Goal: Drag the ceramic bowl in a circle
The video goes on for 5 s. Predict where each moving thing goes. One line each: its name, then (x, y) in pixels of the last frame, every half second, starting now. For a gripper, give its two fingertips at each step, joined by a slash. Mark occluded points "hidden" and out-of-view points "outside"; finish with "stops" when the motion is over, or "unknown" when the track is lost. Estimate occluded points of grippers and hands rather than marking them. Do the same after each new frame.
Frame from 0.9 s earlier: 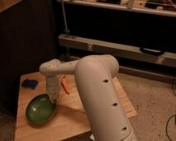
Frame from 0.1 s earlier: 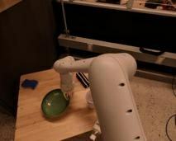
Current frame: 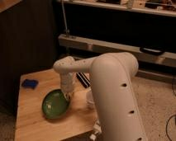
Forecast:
green ceramic bowl: (56, 104) (53, 115) (50, 124) (38, 128) (38, 119) (41, 109) (49, 105) (54, 114) (47, 126) (38, 126) (34, 120)
robot's right gripper: (69, 99)/(70, 99) (66, 106)/(67, 105) (64, 115)/(66, 114) (51, 117)/(53, 116) (47, 111)/(48, 111) (53, 99)/(54, 98) (62, 98)/(64, 97) (66, 104)/(67, 103) (60, 115)/(61, 114) (49, 118)/(50, 117) (46, 109)/(47, 108)

